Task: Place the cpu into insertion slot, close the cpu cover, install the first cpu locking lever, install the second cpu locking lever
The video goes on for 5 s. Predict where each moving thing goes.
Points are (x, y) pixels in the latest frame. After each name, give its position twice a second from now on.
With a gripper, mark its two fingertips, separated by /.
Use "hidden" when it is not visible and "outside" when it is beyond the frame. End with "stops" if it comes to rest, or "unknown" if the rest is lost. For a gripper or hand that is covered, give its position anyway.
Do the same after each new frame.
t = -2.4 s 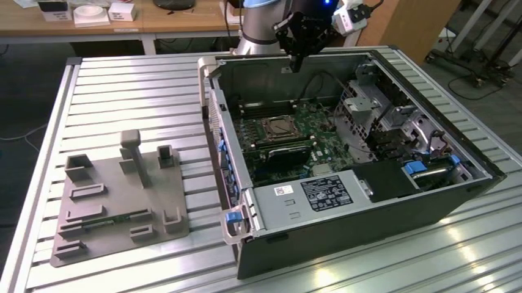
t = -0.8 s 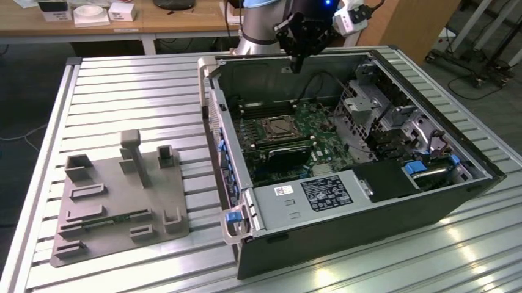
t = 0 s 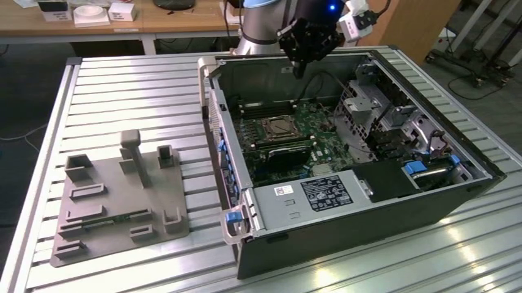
gripper: (297, 79)/(296, 79) (296, 83)/(296, 83) (295, 86)/(295, 86) (294, 89)/(294, 89) (293, 93)/(293, 93) (293, 96)/(293, 96) (292, 98)/(292, 98) stops

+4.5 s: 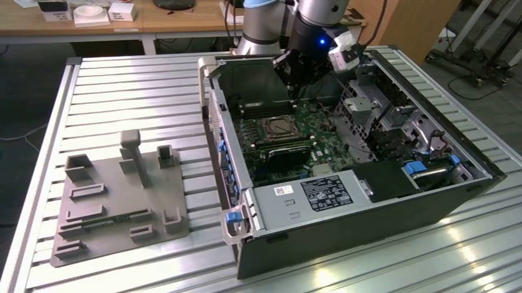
gripper: (292, 99)/(292, 99) (291, 102)/(291, 102) (291, 104)/(291, 104) (290, 106)/(290, 106) (290, 108)/(290, 108) (289, 109)/(289, 110) (289, 113)/(289, 113) (290, 115)/(289, 115) stops

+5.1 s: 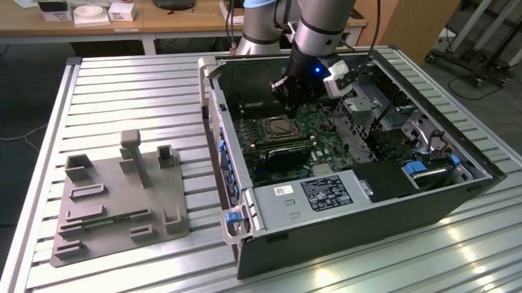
gripper: (290, 117)/(290, 117) (290, 118)/(290, 118) (291, 119)/(291, 119) (291, 121)/(291, 121) (290, 124)/(290, 124) (289, 126)/(289, 126) (288, 127)/(288, 127) stops

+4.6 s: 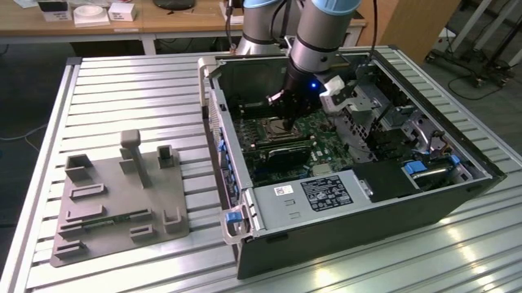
metal cpu locking lever: (290, 125) (288, 127) (287, 128) (286, 130) (285, 131) stops
gripper: (287, 129)/(287, 129) (285, 130)/(285, 130) (282, 131)/(282, 131) (280, 132)/(280, 132) (277, 133)/(277, 133) (274, 134)/(274, 134) (272, 135)/(272, 135) stops

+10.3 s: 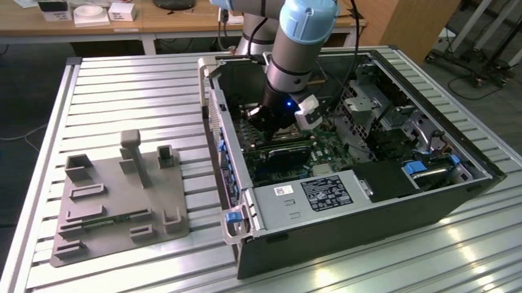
gripper: (268, 139)/(268, 139) (268, 139)/(268, 139) (269, 137)/(269, 137) (268, 136)/(268, 136) (269, 137)/(269, 137) (268, 137)/(268, 137) (268, 136)/(268, 136) (268, 135)/(268, 135) (268, 132)/(268, 132) (269, 128)/(269, 128) (270, 125)/(270, 125)

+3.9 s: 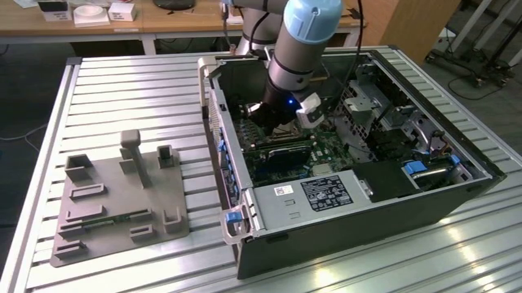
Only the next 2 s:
gripper: (268, 133)/(268, 133) (269, 129)/(269, 129) (270, 125)/(270, 125) (272, 124)/(272, 124) (275, 123)/(275, 123)

